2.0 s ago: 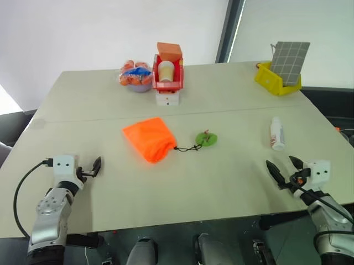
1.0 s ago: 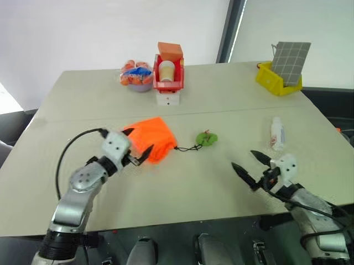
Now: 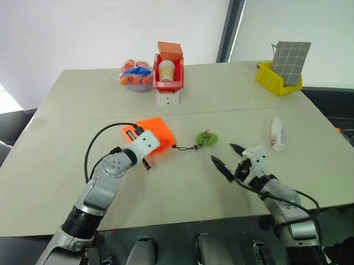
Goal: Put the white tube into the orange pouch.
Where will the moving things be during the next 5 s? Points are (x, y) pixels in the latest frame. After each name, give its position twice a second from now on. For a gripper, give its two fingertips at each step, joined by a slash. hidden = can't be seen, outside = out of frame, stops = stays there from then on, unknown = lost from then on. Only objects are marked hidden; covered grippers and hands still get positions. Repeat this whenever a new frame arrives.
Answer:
white tube: (278, 134) (278, 134) (277, 134) (265, 137) (206, 157) (183, 156) (171, 146) hidden hidden hidden hidden
orange drawstring pouch: (150, 136) (150, 136) (150, 136) (150, 136) (150, 136) (151, 137) (153, 140) (154, 144) (150, 148) (150, 149) (152, 151)
green plush charm: (206, 139) (206, 139) (206, 139) (206, 139) (206, 139) (206, 139) (206, 139) (206, 139) (199, 142) stops
left gripper: (156, 146)/(159, 148) (155, 145)/(158, 147) (155, 145)/(158, 147) (155, 145)/(158, 147) (155, 145)/(158, 147) (158, 146)/(160, 148) (168, 150)/(169, 152) (169, 157)/(171, 158) (148, 158)/(150, 162) (138, 152)/(144, 159) (129, 143)/(141, 153)
right gripper: (211, 155)/(229, 143) (265, 136)/(289, 135) (268, 142)/(287, 141) (262, 147)/(272, 144) (212, 170)/(220, 163) (190, 168)/(197, 160) (175, 155)/(183, 147) (172, 157)/(184, 141) (186, 158)/(199, 139) (195, 152)/(204, 139) (200, 146)/(205, 140)

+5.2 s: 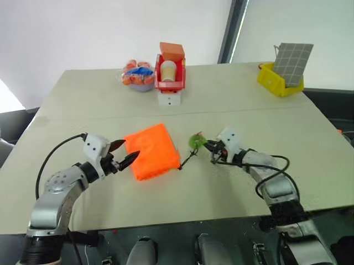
green plush charm: (198, 141) (210, 138) (210, 132) (211, 126) (218, 125) (216, 122) (210, 120) (205, 117) (207, 114) stops
left gripper: (126, 140)/(140, 151) (148, 132)/(161, 147) (176, 145)/(180, 164) (180, 152)/(183, 170) (180, 148)/(184, 165) (180, 144)/(186, 163) (181, 140)/(188, 162) (182, 136)/(190, 161) (180, 135)/(189, 158) (177, 134)/(190, 154) (181, 138)/(191, 151)
right gripper: (202, 144)/(206, 141) (216, 143)/(219, 139) (215, 138)/(219, 134) (217, 132)/(221, 128) (224, 131)/(228, 127) (221, 129)/(225, 125) (215, 127)/(219, 123) (210, 125)/(214, 120) (211, 121)/(216, 118) stops

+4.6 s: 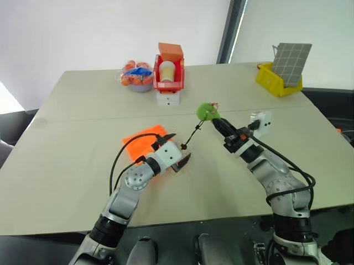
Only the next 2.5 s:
green plush charm: (207, 112) (207, 113) (206, 114) (219, 119) (222, 125) (211, 131)
left gripper: (176, 134)/(191, 153) (182, 140)/(190, 151) (184, 143)/(189, 149) (180, 153)/(183, 158) (169, 156)/(175, 166) (156, 150)/(168, 169)
right gripper: (211, 120)/(216, 116) (211, 121)/(215, 118) (210, 121)/(214, 119) (223, 124)/(227, 122) (231, 132)/(242, 127) (229, 140)/(252, 134)

